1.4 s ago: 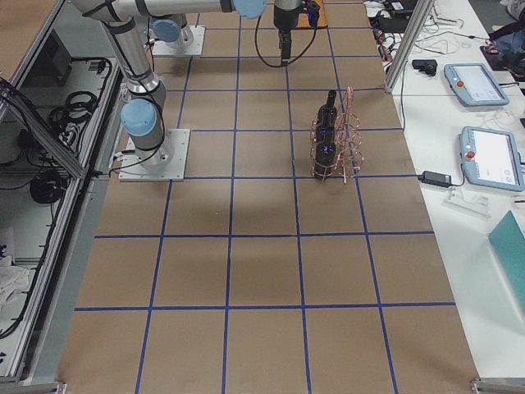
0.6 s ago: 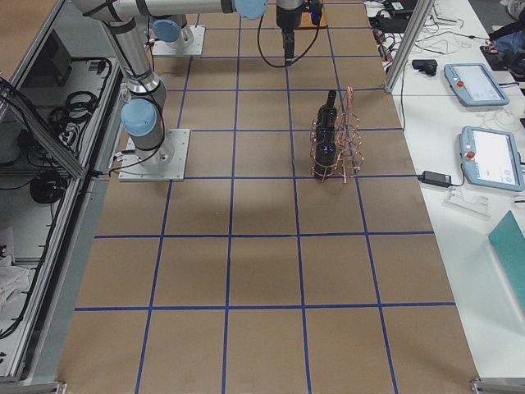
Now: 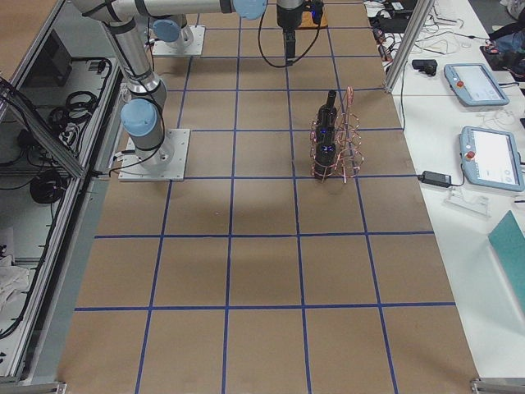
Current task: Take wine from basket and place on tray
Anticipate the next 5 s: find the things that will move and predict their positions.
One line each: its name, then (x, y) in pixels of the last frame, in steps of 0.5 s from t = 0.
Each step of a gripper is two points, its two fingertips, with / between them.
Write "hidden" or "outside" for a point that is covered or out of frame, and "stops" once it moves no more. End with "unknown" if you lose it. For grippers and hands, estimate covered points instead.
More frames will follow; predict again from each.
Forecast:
robot's right gripper: (288, 50)/(290, 66) (297, 56)/(299, 73) (314, 76)/(318, 93) (323, 96)/(327, 112) (326, 107)/(330, 122) (327, 112)/(329, 123) (329, 114)/(331, 124) (330, 116)/(332, 124) (331, 120)/(331, 120) (331, 113)/(334, 124) (329, 109)/(334, 126)

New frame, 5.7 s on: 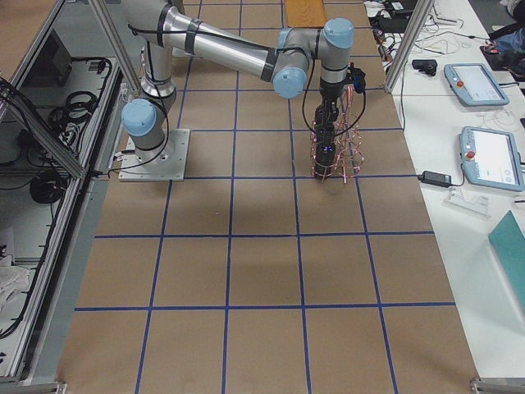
dark wine bottle: (326, 137) (326, 137) (325, 126) (315, 110) (303, 92) (295, 78) (289, 64) (279, 55) (270, 52) (267, 54) (264, 55)
robot's right gripper: (327, 115)/(329, 125) (328, 116)/(330, 122) (327, 110)/(329, 117) (313, 85)/(315, 91) (298, 65)/(299, 71) (293, 53)/(294, 59) (289, 40)/(288, 45) (277, 32)/(276, 37) (268, 31)/(266, 36) (262, 33)/(261, 38) (275, 21)/(272, 35)

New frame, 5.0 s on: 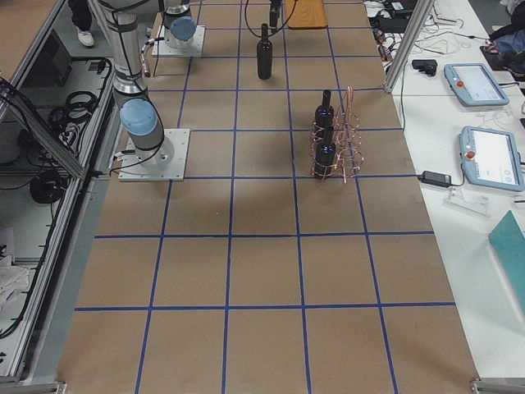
robot's left gripper: outside outside outside (269, 2)/(271, 13) (264, 13)/(267, 23) (262, 21)/(265, 32) (264, 26)/(266, 36) (264, 29)/(266, 38) (263, 32)/(265, 38) (264, 33)/(265, 36) (277, 14)/(278, 17)
robot's right gripper: (278, 21)/(275, 35) (305, 36)/(305, 53) (309, 51)/(308, 68) (304, 58)/(303, 74) (301, 56)/(299, 73) (298, 55)/(297, 72) (298, 54)/(297, 71) (298, 55)/(296, 71) (294, 57)/(293, 73) (293, 60)/(292, 76) (293, 61)/(292, 76)

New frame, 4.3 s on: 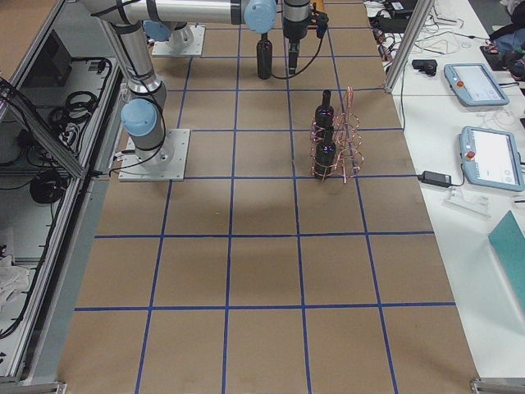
robot's left gripper: (264, 34)/(264, 37) (272, 23)/(273, 26) outside outside outside outside outside outside outside outside outside

